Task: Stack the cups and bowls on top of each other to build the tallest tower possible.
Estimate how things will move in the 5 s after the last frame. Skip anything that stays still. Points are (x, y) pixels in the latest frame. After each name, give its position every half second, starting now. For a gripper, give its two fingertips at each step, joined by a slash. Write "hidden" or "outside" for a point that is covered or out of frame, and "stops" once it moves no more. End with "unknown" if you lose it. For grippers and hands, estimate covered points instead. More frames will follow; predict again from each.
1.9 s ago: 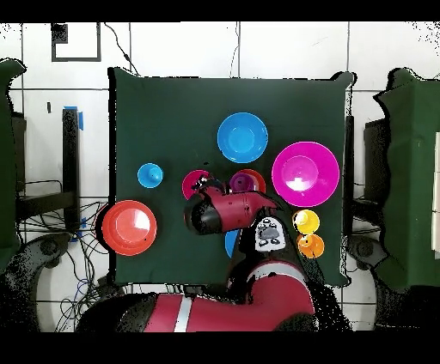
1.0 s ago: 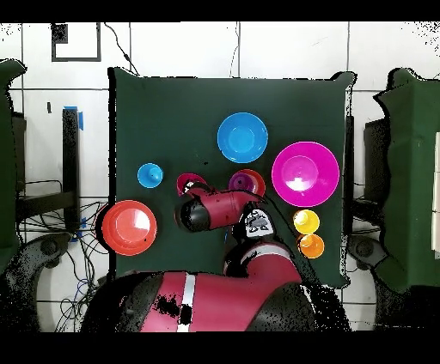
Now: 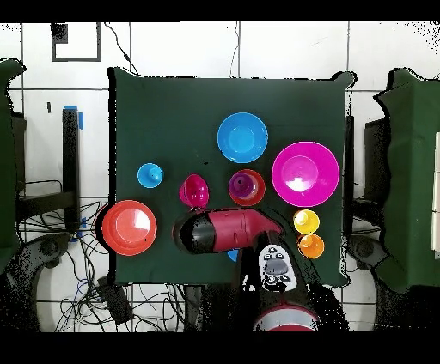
gripper: (207, 213)/(219, 219) (204, 216)/(215, 222) (199, 219)/(210, 224) (192, 225)/(203, 230) (183, 236)/(194, 242) (186, 244)/(197, 251) (188, 237)/(201, 244) (187, 220)/(199, 226) (182, 213)/(194, 219) (182, 212)/(194, 217) (185, 205)/(197, 211)

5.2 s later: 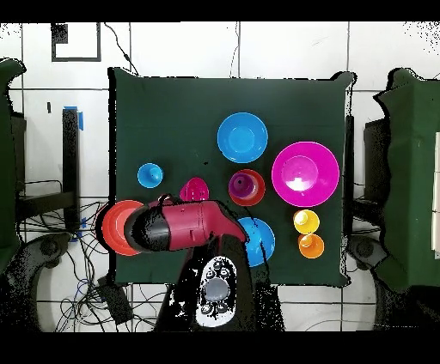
gripper: (185, 199)/(197, 206) (184, 186)/(197, 192) (189, 167)/(202, 174) (203, 159)/(216, 166) (204, 160)/(217, 167) (201, 169)/(214, 175) (200, 170)/(212, 176) (200, 170)/(212, 176) (202, 170)/(215, 177) (200, 176)/(212, 182) (193, 192)/(205, 197)

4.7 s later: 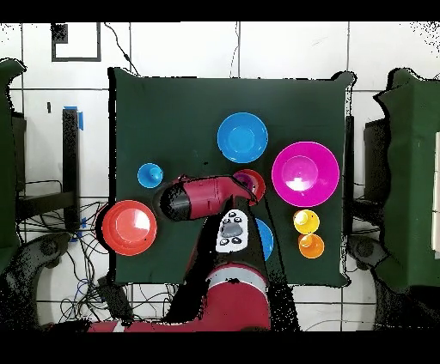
small pink bowl: hidden (190, 195) (177, 200) (177, 200) (177, 200) (177, 200) (177, 200) (177, 200) (177, 199) (176, 195) (175, 187)
gripper: (198, 182)/(210, 187) (187, 203)/(199, 209) (179, 225)/(190, 232) (184, 224)/(195, 231) (187, 209)/(198, 216) (188, 193)/(199, 201) (188, 186)/(199, 194) (188, 187)/(198, 194) (186, 195)/(196, 202) (188, 194)/(193, 197) (189, 191)/(190, 191)

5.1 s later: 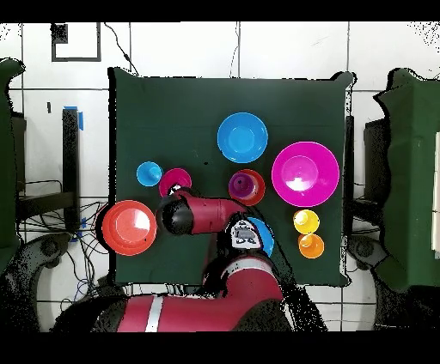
small pink bowl: (175, 185) (191, 178) (221, 178) (234, 174) (228, 165) (221, 167) (217, 169) (212, 170) (215, 170) (225, 164) (231, 160)
gripper: (190, 189)/(190, 190) (207, 184)/(207, 184) (243, 188)/(243, 188) (253, 183)/(253, 183) (244, 167)/(244, 167) (235, 172)/(235, 172) (232, 172)/(232, 172) (225, 172)/(225, 172) (227, 173)/(227, 173) (239, 165)/(239, 165) (244, 163)/(244, 163)

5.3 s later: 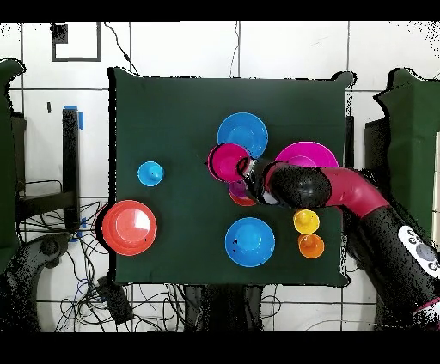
small pink bowl: (230, 162) (226, 166) (227, 167) (229, 167) (233, 165) (241, 164) (250, 173) (256, 181) (262, 183) (261, 194) (252, 212)
gripper: (242, 165)/(242, 165) (239, 169)/(239, 169) (239, 170)/(239, 170) (241, 169)/(241, 169) (244, 168)/(244, 168) (253, 166)/(253, 166) (262, 178)/(262, 178) (268, 186)/(268, 186) (273, 187)/(273, 187) (276, 199)/(276, 199) (263, 218)/(263, 218)

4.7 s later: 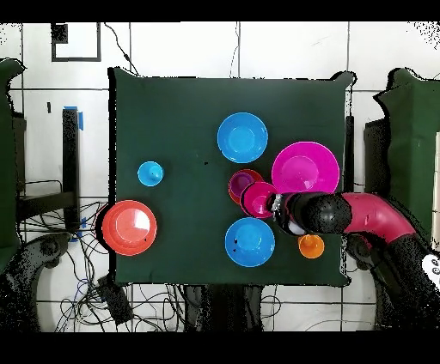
small pink bowl: (260, 200) (247, 220) (235, 219) (227, 206) (225, 192) (237, 180) (251, 174) (250, 178) (233, 189) (226, 194) (229, 189)
gripper: (272, 205)/(272, 205) (258, 224)/(258, 224) (245, 225)/(245, 225) (234, 211)/(234, 211) (233, 192)/(233, 192) (248, 176)/(248, 176) (265, 168)/(265, 168) (261, 173)/(261, 173) (244, 184)/(244, 184) (238, 189)/(238, 189) (241, 183)/(241, 183)

